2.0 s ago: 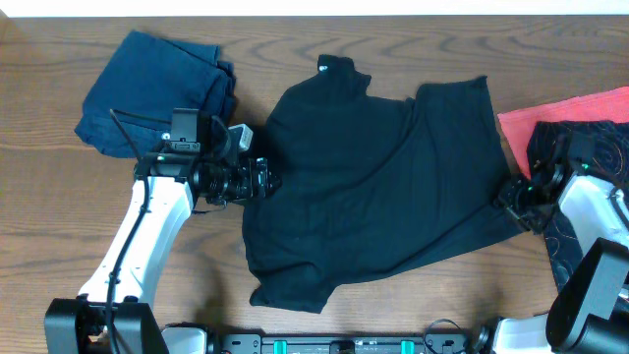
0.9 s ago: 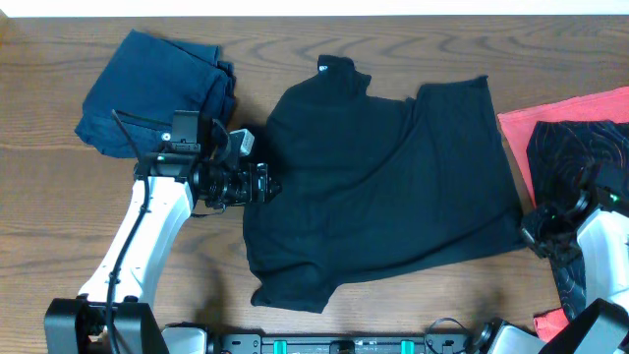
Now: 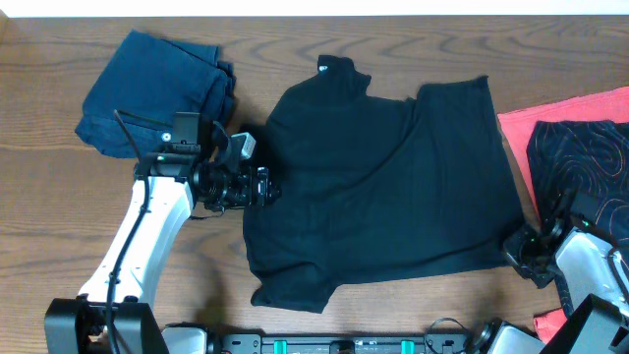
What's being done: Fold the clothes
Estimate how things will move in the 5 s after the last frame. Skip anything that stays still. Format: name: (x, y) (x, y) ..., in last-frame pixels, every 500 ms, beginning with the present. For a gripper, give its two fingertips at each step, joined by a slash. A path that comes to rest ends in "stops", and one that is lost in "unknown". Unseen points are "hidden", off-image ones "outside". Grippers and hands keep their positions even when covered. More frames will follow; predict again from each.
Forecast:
robot's left gripper: (248, 195)/(280, 193) (243, 212)/(275, 210) (247, 211)/(254, 211) (220, 188)/(232, 187) (225, 226)/(253, 220) (240, 274)/(265, 265) (256, 282)/(275, 274) (266, 254)/(268, 254) (255, 236)/(257, 235) (245, 230)/(246, 229) (217, 207)/(219, 206)

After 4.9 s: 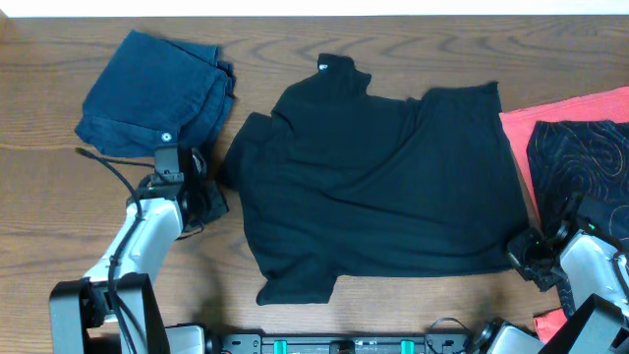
robot's left gripper: (212, 207)/(213, 207) (245, 234)/(253, 230) (251, 224)/(252, 224) (210, 194)/(212, 193) (224, 221)/(240, 212) (228, 265)/(247, 254) (240, 287)/(259, 277) (246, 297)/(258, 289) (260, 287)/(269, 282) (273, 286)/(273, 286) (276, 246)/(277, 246)
robot's right gripper: (516, 263)/(516, 264) (509, 258)/(512, 261) (511, 261)/(519, 272) (510, 256)/(520, 271) (505, 261)/(516, 277) (512, 269)/(512, 269) (512, 269)/(512, 269) (512, 269)/(512, 269) (512, 269)/(512, 269) (512, 269)/(512, 269) (506, 266)/(506, 266)

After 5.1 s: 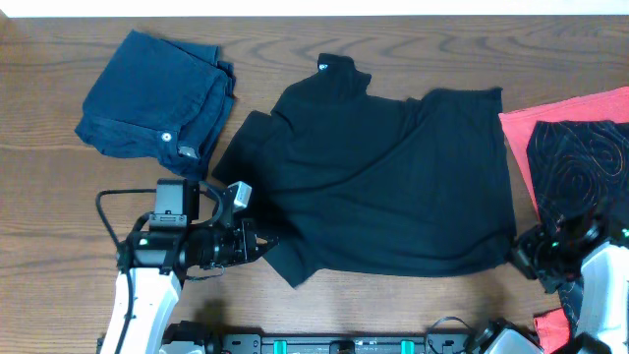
black t-shirt: (371, 186) (374, 190) (379, 184) (378, 160) (376, 161) (375, 161) (375, 161) (375, 161) (372, 159) (372, 159) (375, 168)
robot's left gripper: (276, 240)/(276, 239) (266, 270)/(267, 270) (266, 237)/(267, 237) (270, 170)/(271, 170) (274, 143)/(275, 143) (262, 139)/(280, 142) (252, 191)/(274, 189) (260, 192)/(261, 192) (227, 167)/(246, 166) (225, 184)/(247, 183) (233, 195)/(234, 195)
robot's right gripper: (510, 256)/(510, 256) (542, 256)/(542, 256) (546, 236)/(546, 236) (551, 202)/(551, 202) (548, 194)/(548, 194) (546, 185)/(549, 198) (523, 202)/(530, 217) (504, 202)/(513, 216) (507, 210)/(516, 225) (512, 223)/(521, 236) (527, 243)/(527, 243)

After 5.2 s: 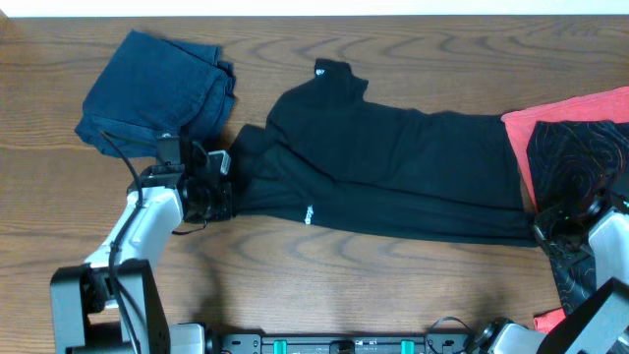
robot's left gripper: (234, 207)/(235, 207) (212, 215)/(240, 213) (210, 214)/(240, 212) (210, 214)/(240, 212) (210, 214)/(240, 212) (210, 212)/(240, 210) (210, 212)/(240, 210) (209, 212)/(240, 210) (210, 211)/(240, 209) (229, 200)/(241, 199) (250, 205)/(266, 206)
robot's right gripper: (541, 240)/(541, 240) (539, 229)/(550, 247) (515, 218)/(528, 236) (511, 224)/(522, 240) (510, 218)/(510, 219) (517, 194)/(521, 205) (497, 215)/(500, 219) (502, 217)/(502, 217) (496, 174)/(496, 174) (446, 214)/(446, 214) (419, 175)/(420, 175)

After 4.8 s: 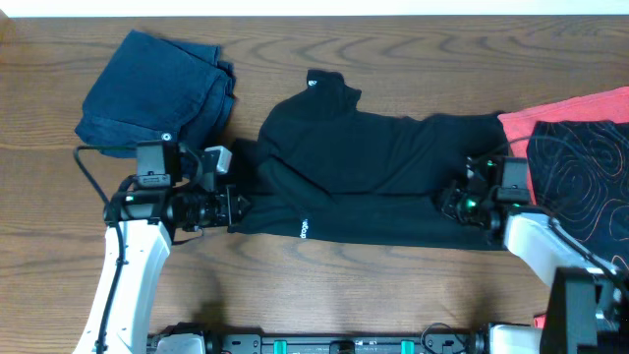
robot's left gripper: (241, 203)/(252, 202) (260, 209)/(278, 211) (277, 216)/(294, 219) (302, 210)/(310, 212) (308, 194)/(309, 194) (305, 152)/(309, 153) (264, 184)/(295, 186) (246, 209)/(248, 209) (204, 204)/(219, 202) (217, 205)/(239, 202) (233, 229)/(254, 227)
robot's right gripper: (433, 197)/(433, 197) (412, 150)/(412, 150) (393, 209)/(393, 210) (388, 211)/(389, 211) (394, 224)/(395, 224) (401, 232)/(402, 232) (401, 232)/(402, 233) (401, 232)/(403, 233) (412, 229)/(422, 235) (488, 231)/(489, 232) (502, 267)/(502, 267)

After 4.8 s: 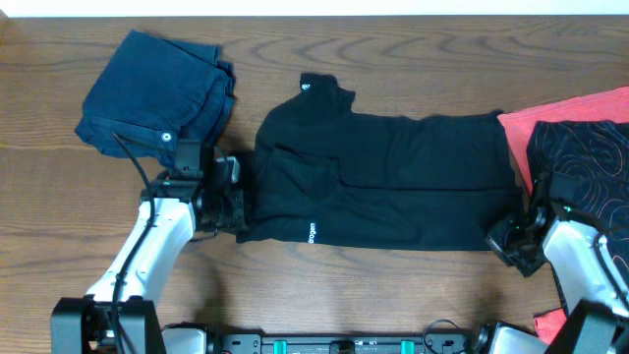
black t-shirt: (367, 180) (367, 180) (367, 181) (367, 181) (367, 180) (361, 188) (356, 196) (354, 201) (354, 204) stops
robot's left gripper: (231, 217)/(252, 216) (236, 224)/(251, 223) (221, 238)/(222, 238) (217, 239)/(230, 234) (231, 223)/(252, 219) (248, 234)/(251, 233) (217, 242)/(218, 242) (202, 255)/(220, 248) (213, 169)/(245, 166) (266, 106)/(294, 110) (272, 89)/(293, 94)
robot's right gripper: (499, 252)/(499, 252) (504, 267)/(504, 267) (503, 270)/(503, 270) (496, 223)/(502, 230) (501, 227)/(502, 228) (501, 227)/(502, 228) (498, 243)/(498, 243) (498, 270)/(499, 271) (507, 175)/(517, 183) (493, 155)/(504, 163) (492, 168)/(503, 177)

